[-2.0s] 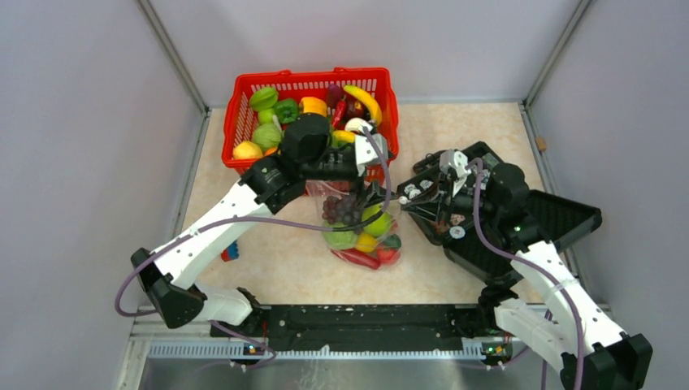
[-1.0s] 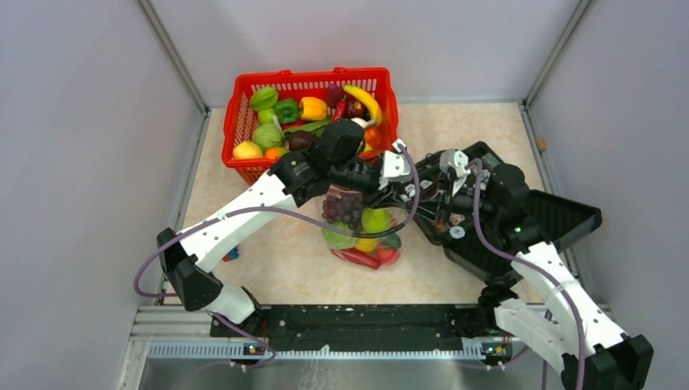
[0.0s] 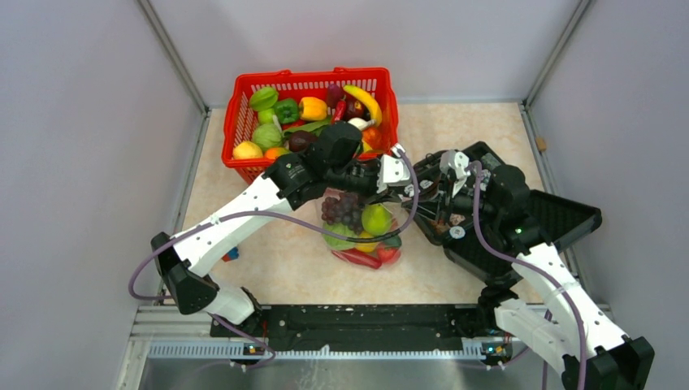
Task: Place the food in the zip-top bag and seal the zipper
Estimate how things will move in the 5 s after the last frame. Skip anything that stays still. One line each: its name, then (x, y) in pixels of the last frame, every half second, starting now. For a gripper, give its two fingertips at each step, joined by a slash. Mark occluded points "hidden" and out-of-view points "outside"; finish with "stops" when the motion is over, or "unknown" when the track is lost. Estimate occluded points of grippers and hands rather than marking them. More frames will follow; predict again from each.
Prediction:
robot's left gripper: (400, 197)/(400, 198) (400, 196)/(400, 198) (399, 196)/(399, 197) (399, 197)/(399, 198) (398, 193)/(398, 195) (382, 195)/(382, 196) (385, 200)/(385, 201) (387, 199)/(387, 200) (386, 198)/(386, 199) (382, 196)/(382, 198) (370, 193)/(370, 194)
robot's right gripper: (402, 203)/(402, 203) (402, 202)/(402, 202) (400, 206)/(403, 193) (394, 203)/(396, 195) (396, 198)/(396, 198) (397, 203)/(398, 197) (393, 203)/(399, 184) (386, 204)/(387, 198) stops

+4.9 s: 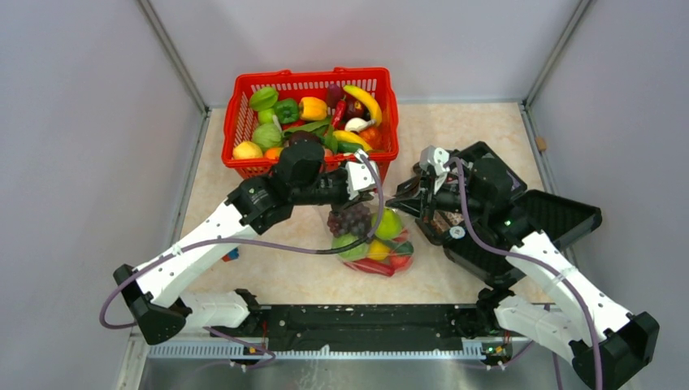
clear zip-top bag of toy food: (368, 229) (368, 228) (368, 228) (367, 228) (366, 227) (366, 226) (365, 226) (364, 226) (377, 250) (379, 278) (374, 265)
robot's left gripper: (372, 194)/(372, 195) (361, 191)/(362, 192) (354, 189)/(354, 190) (340, 185)/(341, 186) (324, 180)/(325, 181) (315, 183)/(315, 183) (309, 184)/(310, 184) (286, 164)/(310, 191) (241, 141)/(279, 151) (230, 143)/(269, 148) (228, 146)/(268, 150)
robot's right gripper: (386, 202)/(386, 202) (387, 201)/(387, 201) (387, 201)/(387, 201) (387, 200)/(387, 200) (387, 199)/(387, 199) (388, 200)/(388, 200) (388, 200)/(388, 200) (387, 200)/(387, 200) (382, 213)/(382, 213) (388, 244)/(388, 244) (358, 209)/(358, 209)

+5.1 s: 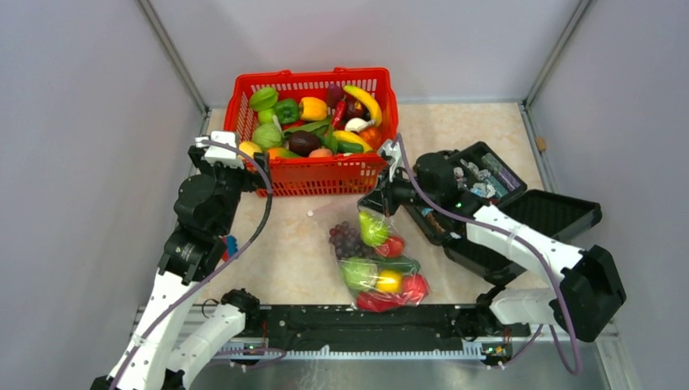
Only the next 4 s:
clear zip-top bag of toy food: (374, 256) (372, 242) (371, 240) (364, 236) stops
robot's left gripper: (228, 148)/(267, 152) (234, 151)/(273, 156) (251, 153)/(287, 161) (270, 157)/(302, 170) (267, 159)/(300, 172) (254, 154)/(289, 160) (218, 143)/(250, 134) (191, 167)/(220, 147) (189, 182)/(219, 162)
robot's right gripper: (358, 202)/(358, 202) (360, 192)/(370, 183) (389, 251)/(401, 244) (385, 274)/(397, 267) (385, 232)/(403, 222) (432, 180)/(466, 178) (458, 148)/(490, 154) (462, 157)/(491, 165) (460, 166)/(488, 175)

